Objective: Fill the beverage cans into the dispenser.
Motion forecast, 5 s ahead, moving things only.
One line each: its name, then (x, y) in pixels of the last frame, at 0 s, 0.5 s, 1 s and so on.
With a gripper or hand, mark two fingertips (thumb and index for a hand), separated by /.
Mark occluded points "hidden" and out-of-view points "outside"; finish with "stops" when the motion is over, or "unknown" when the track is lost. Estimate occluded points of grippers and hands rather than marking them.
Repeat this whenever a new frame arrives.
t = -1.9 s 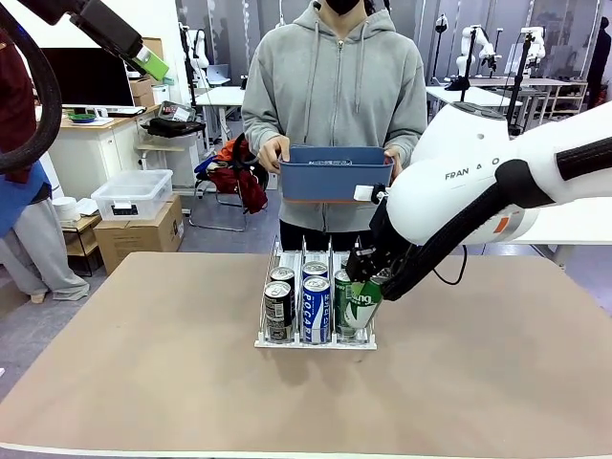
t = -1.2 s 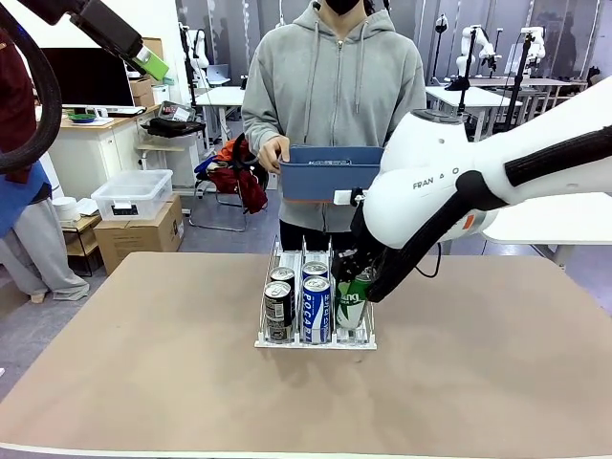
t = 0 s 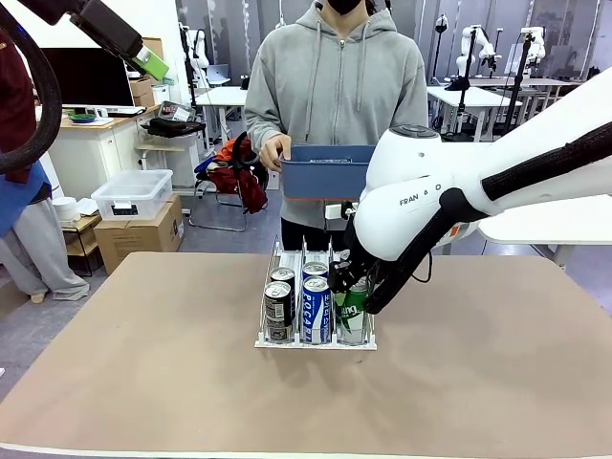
black beverage can: (331, 167) (332, 166) (332, 167) (331, 167) (329, 168) (329, 168) hidden hidden hidden (310, 103) (264, 106)
blue plastic bin: (338, 172) (338, 172) (338, 172) (337, 173) (335, 174) (335, 175) (334, 176) (332, 174) (330, 169) (328, 164) (317, 166)
hand on the left: (288, 158)/(280, 165) (289, 157)/(281, 164) (288, 158)/(280, 164) (288, 159)/(280, 165) (286, 160)/(278, 167) (285, 161)/(277, 167) (287, 146)/(282, 156) (291, 128)/(292, 140) (296, 113)/(303, 126) (300, 99)/(314, 112) (265, 101)/(264, 118)
hand on the right: outside outside outside outside (382, 156)/(390, 188) (381, 157)/(390, 188) (379, 157)/(389, 185) (377, 154)/(387, 182) (376, 150)/(385, 179) (375, 146)/(383, 176) (364, 149)/(373, 178)
robot's right gripper: (373, 289)/(339, 298) (375, 274)/(336, 280) (375, 277)/(337, 282) (381, 259)/(345, 266) (437, 199)/(409, 205) (462, 130)/(435, 136) (471, 76)/(443, 82) (466, 57)/(437, 62) stops

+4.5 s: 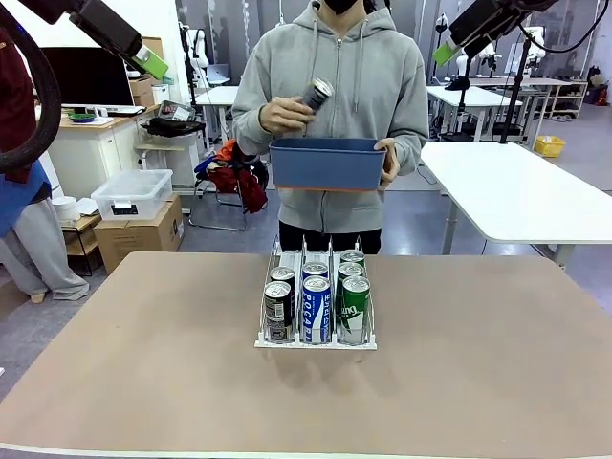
black beverage can: (310, 103) (264, 106) (217, 109) (200, 115) (203, 119) (207, 120) (206, 121) stops
blue plastic bin: (328, 164) (317, 166) (307, 168) (311, 169) (318, 170) (320, 171) stops
hand on the left: (300, 99)/(314, 112) (265, 101)/(264, 118) (230, 104)/(214, 125) (219, 109)/(196, 132) (223, 111)/(198, 137) (227, 112)/(202, 137) (226, 114)/(202, 140) stops
hand on the right: (375, 146)/(383, 176) (364, 149)/(373, 178) (353, 151)/(362, 181) (358, 151)/(366, 180) (366, 152)/(373, 182) (367, 154)/(376, 184) stops
robot's left gripper: (163, 74)/(150, 69) (163, 74)/(150, 69) (163, 74)/(150, 69) (163, 74)/(150, 69) (163, 74)/(150, 69) (163, 74)/(150, 69) (159, 77)/(143, 67) (179, 95)/(156, 74) (199, 117)/(177, 98) (200, 117)/(178, 98) (206, 124)/(183, 106)

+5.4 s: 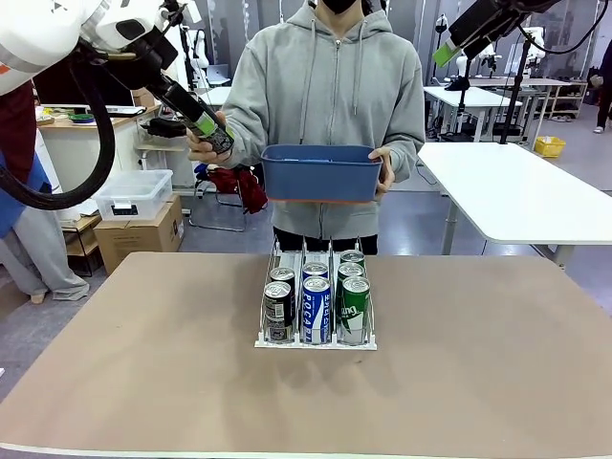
hand on the left: (224, 115)/(199, 142) (223, 115)/(198, 143) (222, 116)/(198, 143) (222, 117)/(197, 143) (220, 117)/(195, 143) (219, 117)/(194, 143) (219, 117)/(194, 144) (221, 114)/(182, 158) (231, 121)/(196, 169) (247, 136)/(228, 176) (262, 150)/(261, 184)
robot's left gripper: (209, 129)/(186, 113) (211, 131)/(189, 115) (205, 128)/(199, 123) (202, 125)/(197, 121) (203, 129)/(189, 119) stops

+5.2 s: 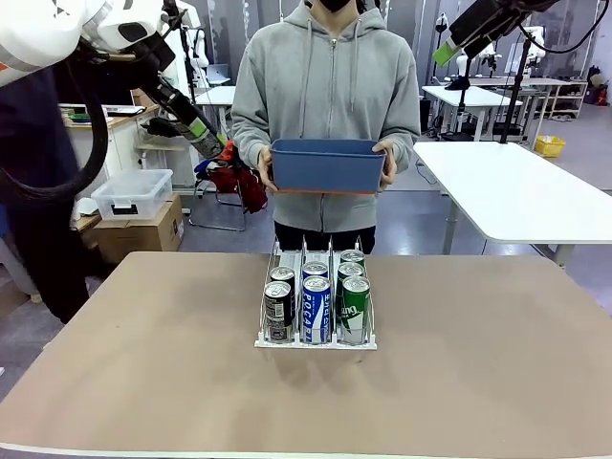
black beverage can: (198, 130) (180, 176) (173, 217) (183, 243) (209, 286) (247, 301) (252, 307) (260, 310) (260, 316) (262, 318) (270, 312)
robot's left gripper: (198, 132)/(184, 121) (185, 175)/(166, 161) (178, 230)/(161, 212) (179, 228)/(161, 211) (218, 290)/(199, 274) (257, 305)/(237, 289) (258, 308)/(239, 292) (269, 310)/(249, 298) (269, 317)/(248, 305) (269, 324)/(249, 311) (281, 316)/(260, 304)

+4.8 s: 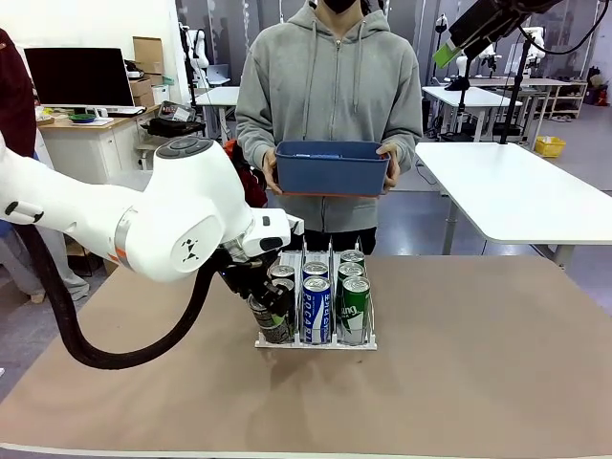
black beverage can: (271, 316) (269, 307) (273, 300) (278, 297) (277, 303) (277, 307) (278, 310) stops
black beverage can: (282, 309) (284, 303) (286, 297) stops
black beverage can: (283, 296) (282, 290) (284, 284) stops
robot's left gripper: (278, 318)/(257, 306) (279, 309)/(258, 298) (284, 299)/(263, 289) (288, 296)/(267, 286) (286, 303)/(265, 293) (285, 309)/(264, 299) (294, 306)/(258, 292) (286, 294)/(249, 280) (288, 295)/(251, 281) (287, 291)/(250, 278) (245, 215)/(209, 208)

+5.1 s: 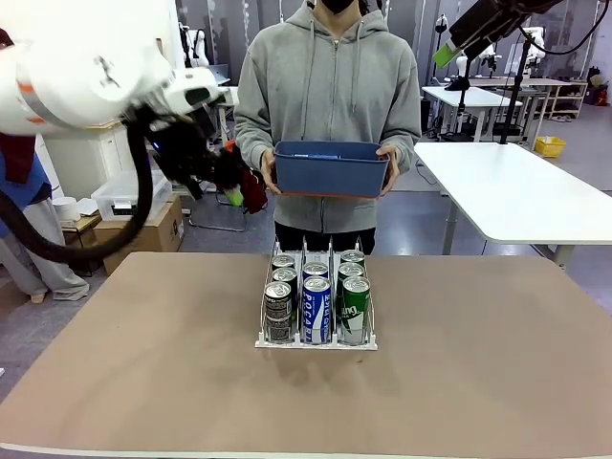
blue Pocari Sweat can: (316, 165) (316, 166) hidden hidden hidden hidden (286, 92) (224, 102) (220, 110) (223, 114) (221, 116)
blue plastic bin: (330, 169) (328, 168) (326, 166) (326, 165) (328, 162) (330, 159) (328, 159) (319, 160) (318, 166) (320, 168) (323, 168)
hand on the left: (271, 159)/(278, 191) (279, 125)/(273, 131) (299, 153)/(312, 156) (299, 149)/(310, 152) (301, 126)/(313, 128) (304, 102)/(315, 104) (286, 90)/(289, 97) (240, 94)/(219, 116) (238, 103)/(215, 126) (241, 108)/(217, 131) (241, 109)/(215, 133)
hand on the right: (377, 152)/(384, 186) (374, 150)/(383, 185) (373, 147)/(380, 184) (372, 146)/(380, 183) (374, 145)/(381, 182) (376, 145)/(383, 181) (374, 145)/(380, 180) (365, 145)/(372, 181) (365, 151)/(372, 186) (368, 154)/(375, 190) (371, 153)/(378, 190)
robot's left gripper: (236, 200)/(200, 194) (217, 132)/(186, 128) (206, 99)/(174, 98) (208, 102)/(176, 100) (200, 82)/(170, 82) (199, 76)/(169, 76) (200, 77)/(170, 77) (200, 77)/(170, 77) (200, 77)/(170, 77) (200, 77)/(170, 77) (196, 81)/(166, 75)

